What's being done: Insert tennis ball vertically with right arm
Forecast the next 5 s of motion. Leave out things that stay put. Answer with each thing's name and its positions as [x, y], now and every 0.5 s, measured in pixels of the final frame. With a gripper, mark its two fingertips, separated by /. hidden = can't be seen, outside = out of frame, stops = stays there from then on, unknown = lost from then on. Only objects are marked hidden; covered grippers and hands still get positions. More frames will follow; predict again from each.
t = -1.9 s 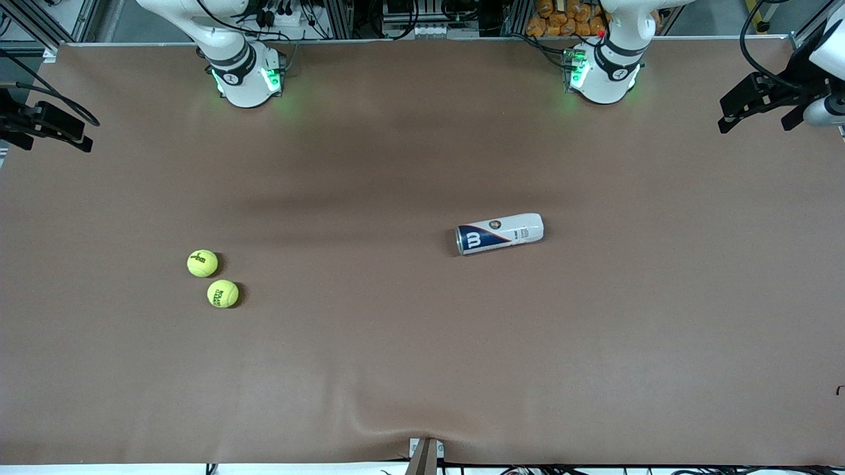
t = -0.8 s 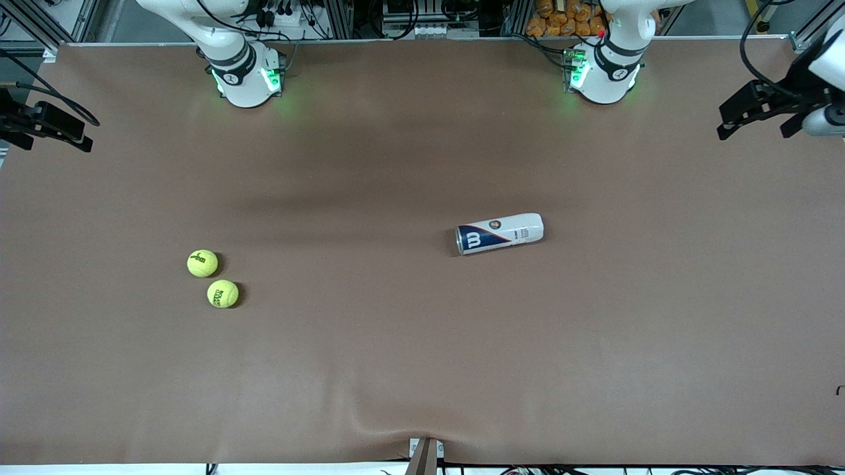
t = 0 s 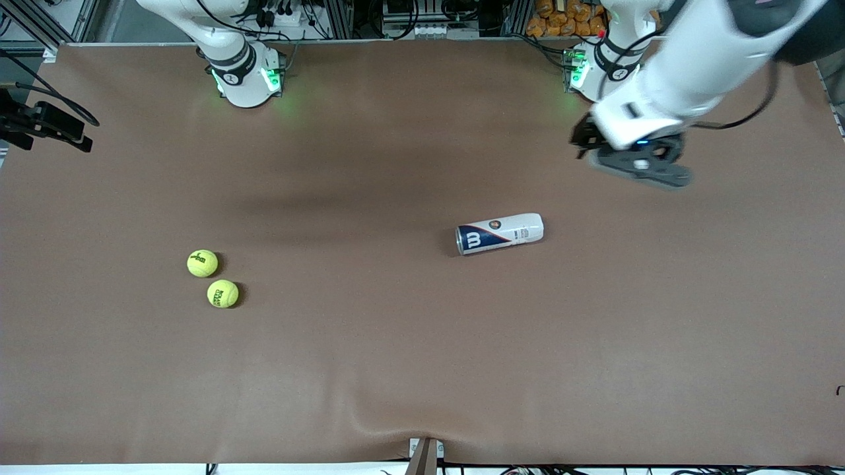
robot's left gripper: [580, 155]/[631, 170] [507, 168]/[546, 190] [488, 203]/[509, 230] [501, 213]/[511, 243] [500, 212]/[510, 242] [500, 213]/[510, 243] [505, 216]/[516, 245] [507, 217]/[518, 246] [507, 218]/[518, 246] stops

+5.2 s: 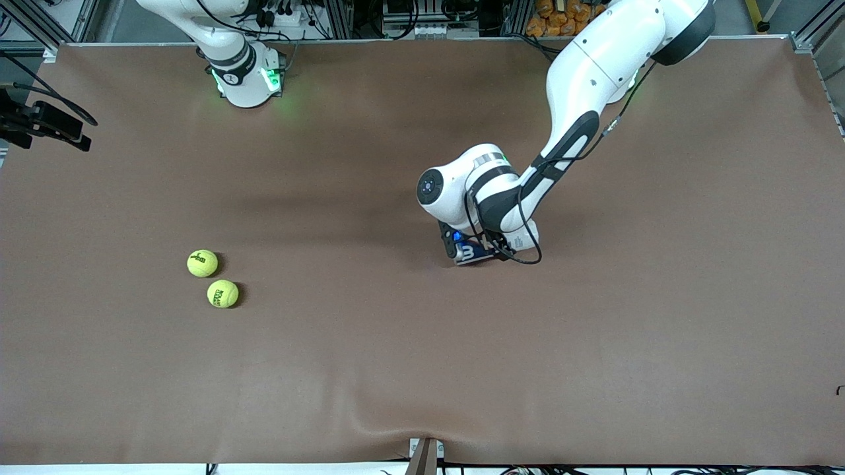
white and blue tennis ball can: [495, 244] [486, 247] [476, 249] [466, 252] [452, 254] [421, 259] [397, 270] [385, 270] [372, 269] [357, 261] [352, 254]
robot's left gripper: [502, 226]/[511, 252] [481, 230]/[490, 255] [480, 230]/[489, 256] [477, 233]/[485, 256] [463, 238]/[471, 262] [426, 246]/[434, 270] [405, 257]/[416, 281] [384, 252]/[397, 277] [377, 252]/[392, 274] [359, 241]/[379, 260] [350, 237]/[375, 250]

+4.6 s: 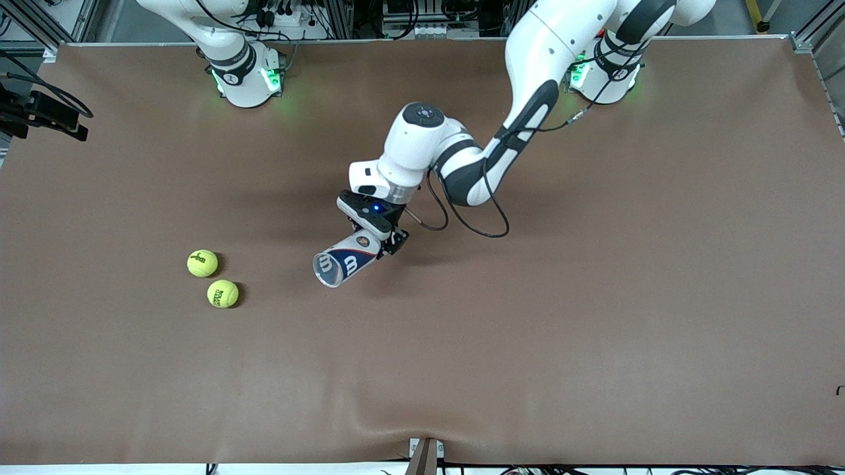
white and blue tennis ball can: [353, 257] [352, 253] [352, 249] [355, 249] [361, 249] [363, 248] [363, 245] [363, 244] [362, 242] stops
robot's right gripper: [30, 134]/[85, 136] [30, 134]/[85, 136] [30, 134]/[85, 136] [30, 134]/[85, 136] [30, 135]/[85, 137] [31, 136]/[86, 138] [35, 147]/[92, 150] [82, 209]/[136, 207] [157, 290]/[201, 285] [190, 301]/[227, 298] [201, 299]/[237, 296]

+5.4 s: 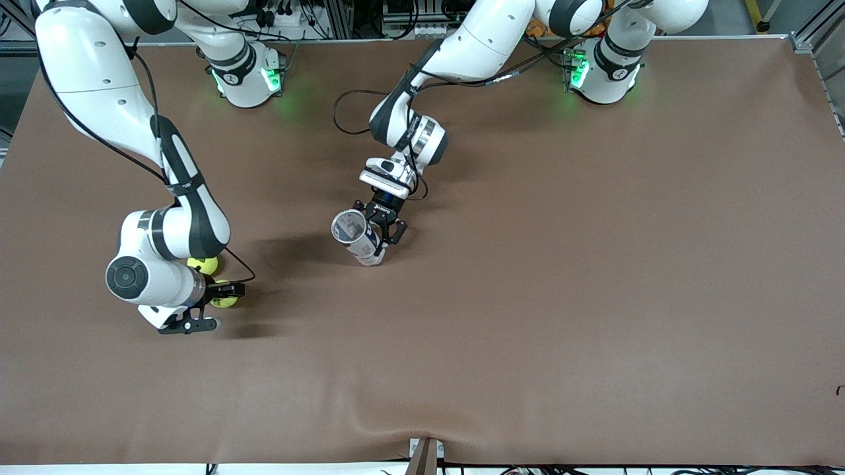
yellow tennis ball: [223, 293] [223, 287] [293, 255] [327, 233] [333, 218] [342, 215] stops
robot's right gripper: [208, 295]/[238, 293] [209, 288]/[236, 289] [278, 250]/[305, 261] [310, 221]/[337, 234] [321, 209]/[349, 222] [330, 211]/[357, 224] [334, 215]/[361, 227] [325, 211]/[362, 228] [246, 228]/[286, 246] [173, 265]/[213, 274] [159, 269]/[196, 275]

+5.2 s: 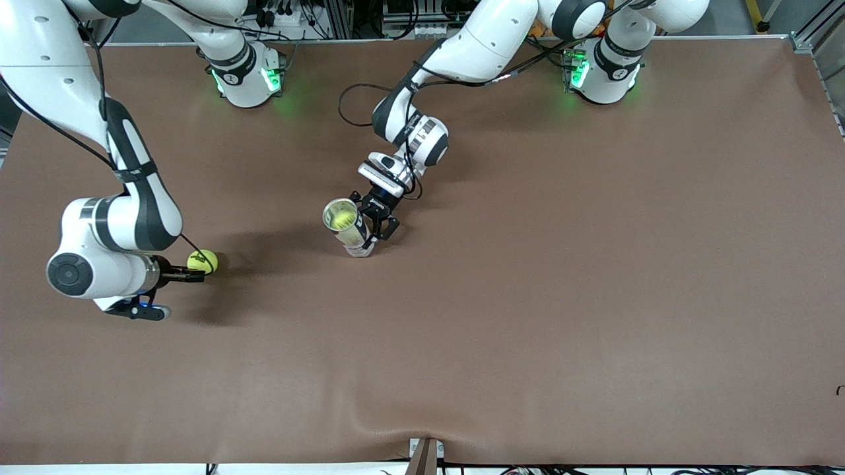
yellow tennis ball: [343, 219] [355, 241] hidden hidden hidden hidden hidden hidden hidden hidden hidden
yellow tennis ball: [202, 263] [202, 263] [202, 263] [201, 260] [263, 238] [311, 217] [336, 211] [348, 216] [355, 224] stops
robot's right gripper: [162, 269]/[198, 274] [175, 266]/[210, 270] [187, 262]/[216, 265] [185, 259]/[210, 263] [246, 235]/[270, 248] [306, 206]/[330, 221] [324, 204]/[349, 218] [336, 207]/[360, 222] [328, 206]/[362, 228] [310, 220]/[343, 245] [228, 249]/[263, 272]

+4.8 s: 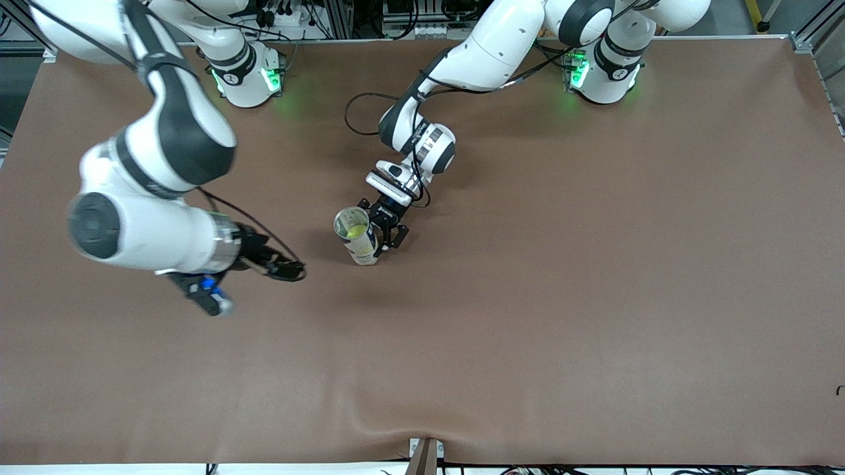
robot's left gripper: [350, 239]/[374, 256] [344, 226]/[370, 245] [354, 225]/[380, 243] [353, 200]/[379, 218] [350, 182]/[380, 195] [345, 175]/[377, 184] [337, 172]/[371, 178] [341, 143]/[377, 147] [389, 132]/[434, 135] [496, 176]/[547, 175] [647, 188]/[701, 188]
robot's right gripper: [269, 241]/[302, 266] [176, 243]/[214, 258] [108, 194]/[159, 198] [63, 153]/[120, 154] [68, 155]/[123, 151] [67, 159]/[123, 155] [65, 167]/[122, 163] stops

